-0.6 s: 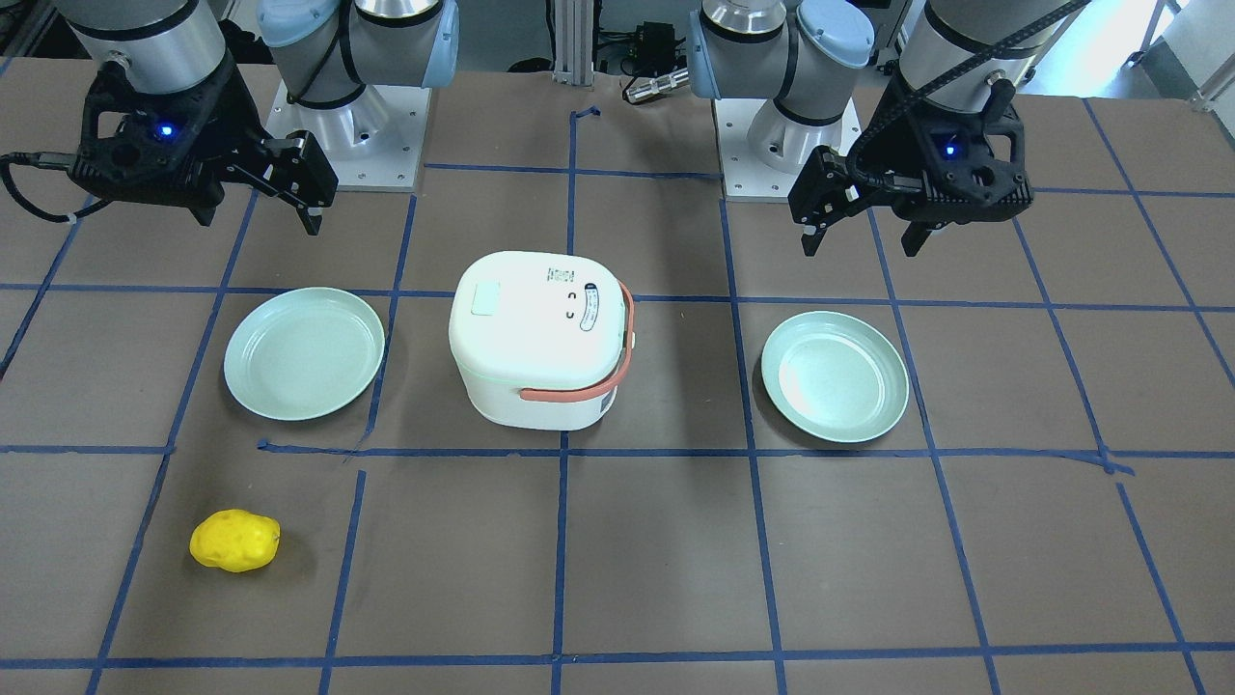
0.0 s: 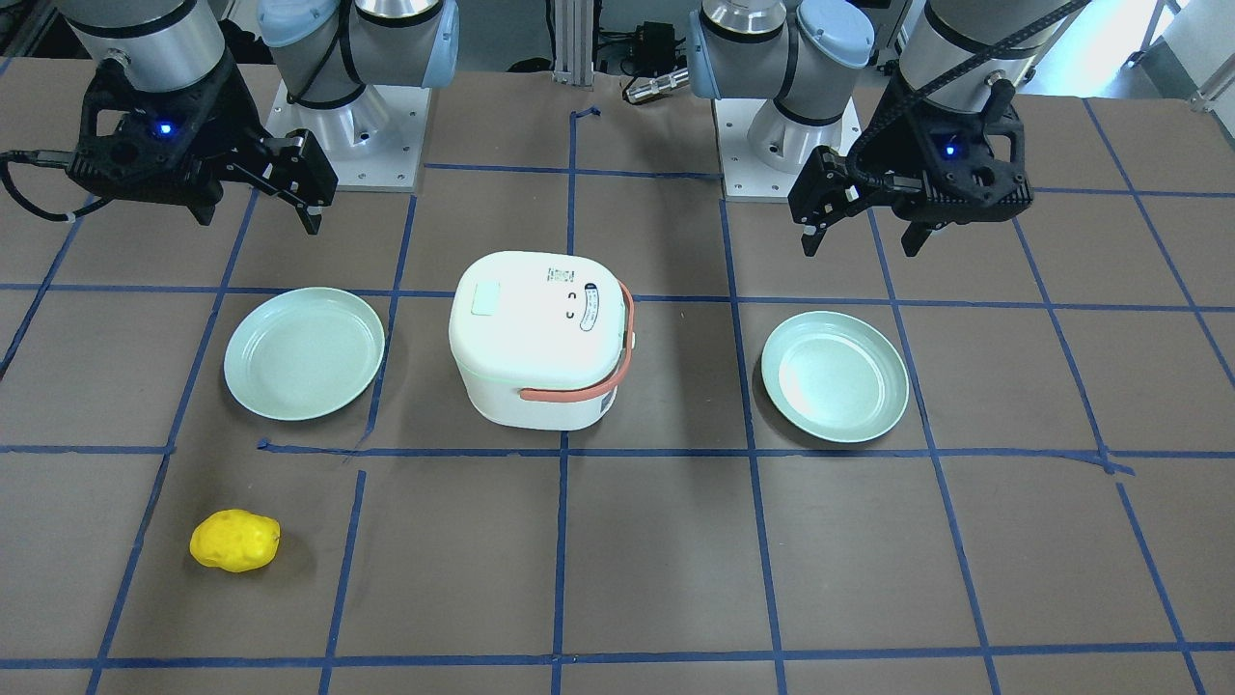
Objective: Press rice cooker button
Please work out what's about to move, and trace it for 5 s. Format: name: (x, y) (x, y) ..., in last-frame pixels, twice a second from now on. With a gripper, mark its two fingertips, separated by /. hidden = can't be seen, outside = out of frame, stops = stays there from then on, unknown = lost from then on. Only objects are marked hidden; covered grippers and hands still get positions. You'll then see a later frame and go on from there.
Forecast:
robot's right gripper: (311, 228)/(213, 218) (311, 229)/(212, 219) (310, 232)/(211, 222) (313, 234)/(216, 223) (322, 236)/(232, 226) (344, 249)/(328, 247) (410, 262)/(410, 262) (458, 284)/(458, 284) (479, 291)/(479, 291) stops

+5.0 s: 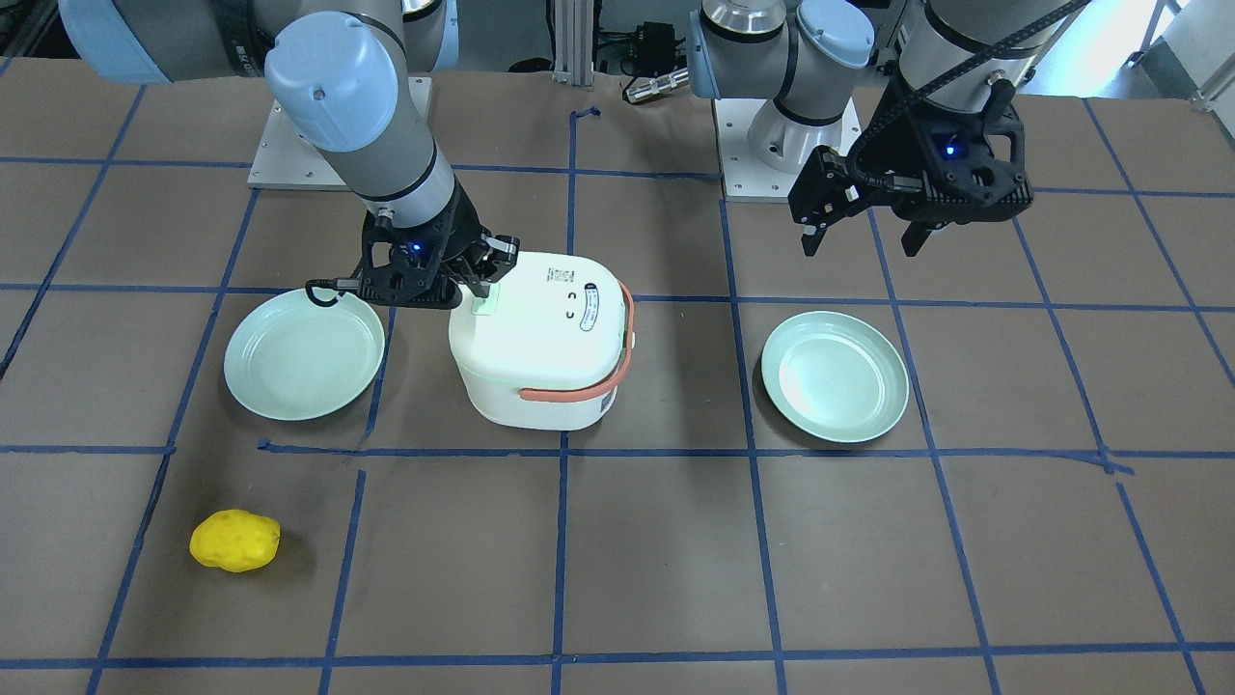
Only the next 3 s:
white rice cooker lid: (538, 317) (538, 314) (541, 309) (579, 288) (612, 270) stops
robot's right gripper: (481, 293)/(481, 293) (482, 296)/(482, 296) (475, 294)/(470, 293) (463, 266)/(403, 253) (386, 262)/(292, 245) (349, 256)/(252, 242) (347, 243)/(250, 231)

